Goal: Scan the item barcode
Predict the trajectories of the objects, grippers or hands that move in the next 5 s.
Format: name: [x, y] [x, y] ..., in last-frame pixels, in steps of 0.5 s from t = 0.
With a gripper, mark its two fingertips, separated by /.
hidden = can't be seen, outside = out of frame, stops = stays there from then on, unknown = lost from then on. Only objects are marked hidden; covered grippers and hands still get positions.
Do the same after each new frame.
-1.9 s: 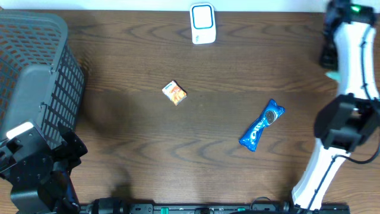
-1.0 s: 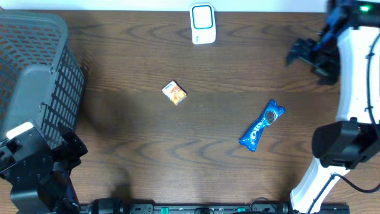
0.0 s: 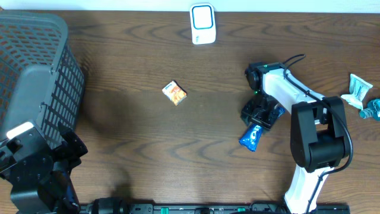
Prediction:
blue Oreo cookie pack: [262, 125] [223, 122] [197, 112] [176, 100] [167, 100] [158, 99] [172, 93] [202, 82] [192, 19] [183, 21] [216, 41]
robot's right gripper: [251, 125]/[262, 131] [215, 125]/[215, 125] [194, 120]/[194, 120] [174, 114]/[174, 114] [150, 105]/[150, 105] [147, 107]/[147, 107] [185, 88]/[185, 88] [200, 69]/[200, 69] [194, 8]/[194, 8] [187, 11]/[187, 11] [205, 38]/[205, 38]

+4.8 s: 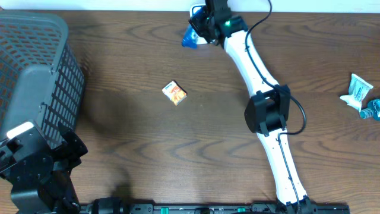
blue Oreo cookie pack: [194, 33] [249, 53] [312, 77] [340, 88] stops
small orange tissue pack: [174, 93] [174, 93] [174, 93] [174, 93] [174, 93] [174, 93] [184, 98] [196, 104] [187, 98] [175, 97] hidden
robot's right gripper: [194, 25]/[194, 25] [245, 49]/[245, 49] [331, 77]/[332, 77] [332, 69]/[349, 81] [201, 61]/[229, 63] [161, 82]/[184, 97] [165, 89]/[183, 106] [187, 105]/[198, 110] [177, 99]/[193, 102] [165, 100]/[182, 103] [175, 70]/[191, 69]

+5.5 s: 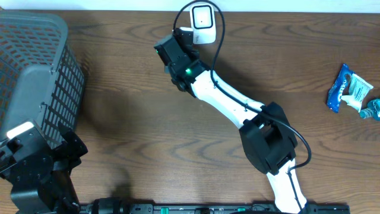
pale teal wipes packet: [357, 91] [357, 91] [357, 91] [357, 91] [357, 91] [357, 91] hidden [368, 89] stops
robot's right gripper: [174, 50]/[190, 51] [201, 15]/[213, 16] [191, 18]/[202, 18] [199, 25]/[210, 23] [265, 56]/[276, 56] [326, 81]/[337, 85] [324, 101]/[333, 107] [333, 108]/[354, 128] [296, 67]/[318, 90] [240, 71]/[272, 83] [261, 51]/[295, 66]

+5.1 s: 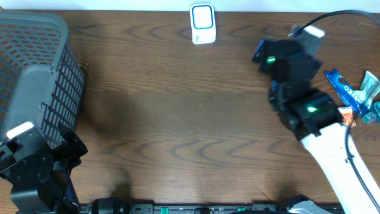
robot's left gripper: [17, 147]/[60, 125] [17, 147]/[60, 125] [17, 147]/[60, 125] [17, 147]/[60, 125] [17, 147]/[60, 125] [26, 140]/[69, 121] [76, 114]/[111, 109] [84, 119]/[117, 114] [92, 124]/[123, 119] [93, 124]/[124, 119] [94, 123]/[126, 120]
robot's right gripper: [269, 36]/[304, 50] [324, 57]/[371, 63] [311, 109]/[350, 117] [296, 118]/[328, 126] stops

